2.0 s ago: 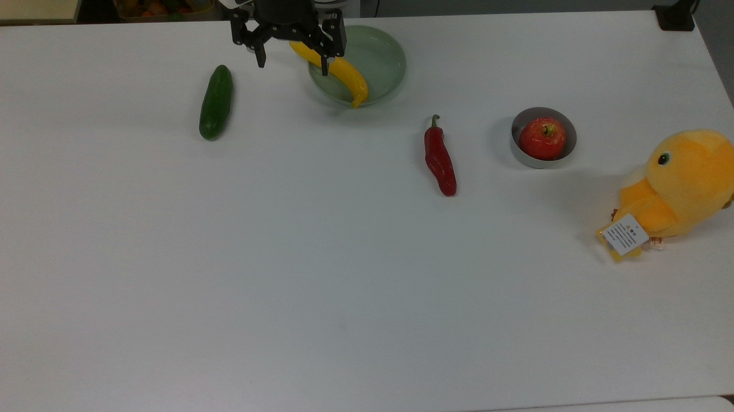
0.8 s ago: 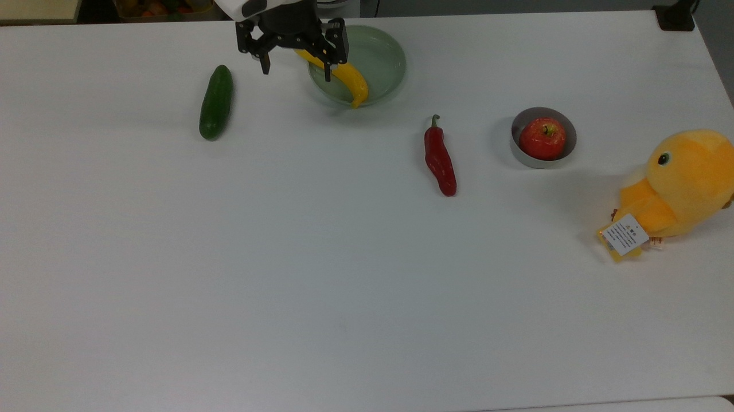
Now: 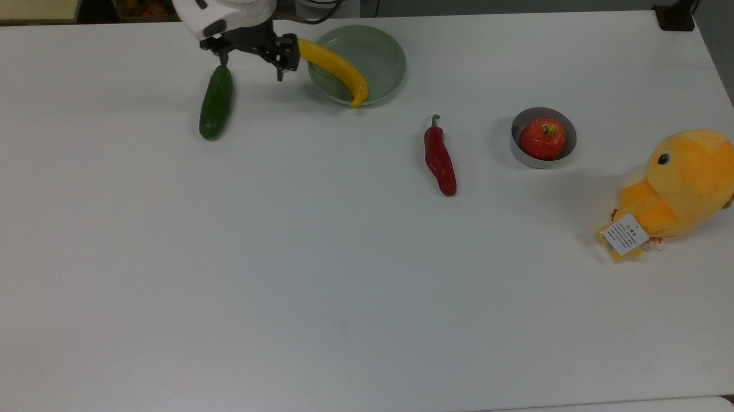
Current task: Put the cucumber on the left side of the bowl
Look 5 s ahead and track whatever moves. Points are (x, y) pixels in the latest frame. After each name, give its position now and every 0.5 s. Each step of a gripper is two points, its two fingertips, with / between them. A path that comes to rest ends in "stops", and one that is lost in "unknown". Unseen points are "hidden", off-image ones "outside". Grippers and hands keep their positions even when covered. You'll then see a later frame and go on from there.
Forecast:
green cucumber: (216, 103) (216, 103) (216, 103) (216, 103) (215, 103) (213, 105) (209, 103) (278, 87) (320, 82) (360, 80) (434, 80)
gripper: (226, 64)/(277, 76) (183, 71)/(231, 85) (180, 86)/(228, 97) (186, 94)/(233, 104) (197, 108)/(231, 114) (200, 114)/(224, 119) (194, 114)/(220, 119) (267, 96)/(294, 100) (307, 90)/(333, 95) (341, 88)/(368, 92) (414, 88)/(443, 92)

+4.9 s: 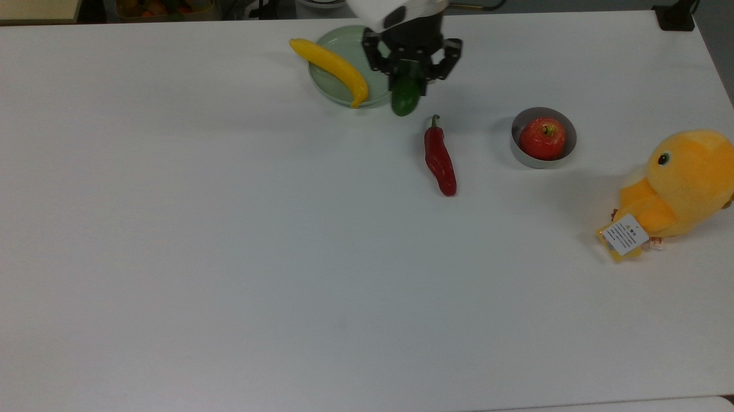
green cucumber: (407, 78) (517, 87) (582, 102) (606, 107) (607, 116) (595, 135) (587, 145) stops
gripper: (389, 87)/(418, 91) (503, 96)/(534, 97) (566, 119)/(596, 118) (599, 121)/(627, 118) (596, 136)/(622, 133) (589, 142)/(617, 140) (576, 144)/(622, 140) (559, 147)/(612, 143) (499, 132)/(555, 133) (368, 72)/(425, 78) (293, 70)/(348, 82)

